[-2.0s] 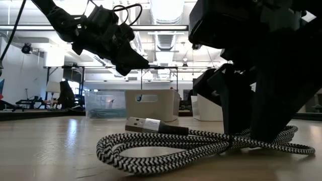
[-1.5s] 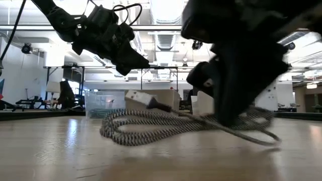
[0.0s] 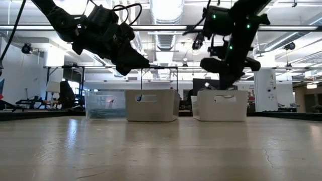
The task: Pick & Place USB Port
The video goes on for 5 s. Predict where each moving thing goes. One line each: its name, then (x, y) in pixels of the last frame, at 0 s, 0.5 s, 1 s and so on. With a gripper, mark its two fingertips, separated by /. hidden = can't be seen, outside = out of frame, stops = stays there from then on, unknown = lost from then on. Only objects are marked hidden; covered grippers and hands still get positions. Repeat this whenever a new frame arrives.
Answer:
black and white braided USB cable: (220, 95) (224, 98) (226, 103) (227, 105) (227, 105) (226, 105) hidden hidden hidden hidden hidden
robot's left gripper: (148, 66)/(148, 63) (148, 66)/(148, 63) (148, 66)/(148, 63) (148, 66)/(148, 63) (146, 69)/(146, 66) (146, 70)/(146, 67) (146, 70)/(146, 67) (146, 70)/(146, 67) (146, 70)/(146, 67) (146, 70)/(146, 67) (140, 40)/(139, 36)
robot's right gripper: (222, 90)/(222, 90) (225, 93)/(225, 93) (227, 102)/(227, 102) (227, 102)/(228, 102) (225, 101)/(225, 101) (220, 99)/(220, 99) (221, 99)/(221, 99) (219, 100)/(224, 100) (209, 51)/(210, 51) (218, 45)/(220, 46) (214, 22)/(214, 25)

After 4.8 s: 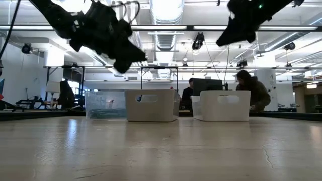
robot's left gripper: (146, 61)/(145, 57) (117, 26)/(117, 23) (85, 13)/(85, 11) (79, 19)/(77, 16) (72, 21)/(69, 17) (74, 31)/(71, 28) (80, 38)/(78, 36) (80, 40)/(78, 39) stops
robot's right gripper: (218, 44)/(219, 46) (223, 18)/(223, 20) (237, 10)/(236, 13) (250, 10)/(249, 12) (254, 20)/(252, 23) (256, 27)/(253, 29) (258, 36)/(255, 39) (256, 42)/(253, 45) stops

